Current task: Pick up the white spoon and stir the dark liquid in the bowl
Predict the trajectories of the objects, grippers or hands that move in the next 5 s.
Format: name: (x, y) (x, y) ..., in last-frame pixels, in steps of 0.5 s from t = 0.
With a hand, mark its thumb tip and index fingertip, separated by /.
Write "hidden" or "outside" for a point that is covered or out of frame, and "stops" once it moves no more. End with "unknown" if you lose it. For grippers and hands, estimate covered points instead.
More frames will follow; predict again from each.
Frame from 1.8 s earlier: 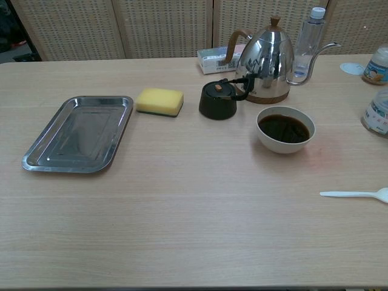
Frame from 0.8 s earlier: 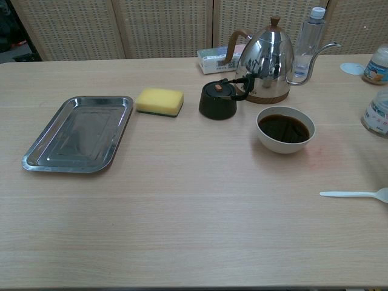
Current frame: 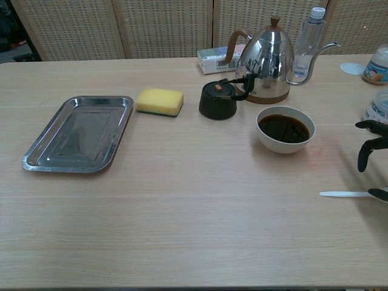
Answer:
white plastic spoon: (364, 195) (364, 195) (364, 195) (364, 195) (364, 195) (364, 195) (364, 192) (369, 172) (355, 134) (323, 102) (290, 105)
five-fingered robot hand: (369, 191)/(361, 170) (354, 192)/(350, 176) (349, 193)/(346, 180) (345, 192)/(341, 183) (337, 194)/(334, 186) (336, 197)/(334, 189) (336, 197)/(334, 190) (344, 175)/(341, 168) (335, 131)/(332, 124) (307, 93)/(304, 87) (277, 93)/(274, 88)

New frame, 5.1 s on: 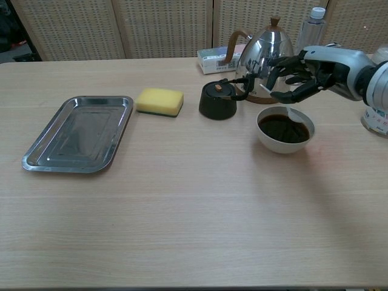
white plastic spoon: (284, 106) (274, 117) (271, 121) (283, 119) (288, 120) (278, 121) (284, 115) (289, 113) (289, 112) (301, 109) (296, 116)
white bowl of dark liquid: (285, 129) (285, 129) (285, 129) (288, 129) (291, 129) (292, 129) (293, 129) (296, 129) stops
five-fingered robot hand: (272, 94)/(269, 90) (259, 104)/(256, 100) (255, 110)/(253, 105) (270, 104)/(269, 100) (277, 104)/(275, 100) (267, 108)/(265, 103) (275, 101)/(273, 97) (279, 99)/(278, 95) (279, 98)/(276, 94) (291, 93)/(289, 89) (287, 101)/(284, 97)

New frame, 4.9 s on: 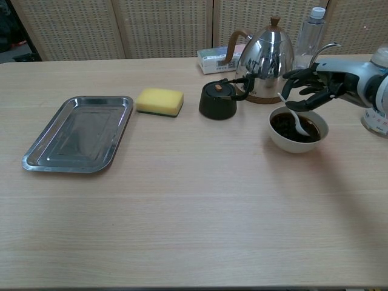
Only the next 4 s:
white plastic spoon: (296, 118) (298, 109) (303, 123) (287, 113) (303, 117) (306, 114) (303, 114) (286, 129) (285, 129)
five-fingered robot hand: (286, 104)/(284, 99) (288, 93)/(286, 89) (304, 111)/(300, 106) (283, 98)/(281, 95) (303, 103)/(300, 99) (304, 100)/(301, 96) (308, 103)/(301, 87) (335, 101)/(323, 50) outside

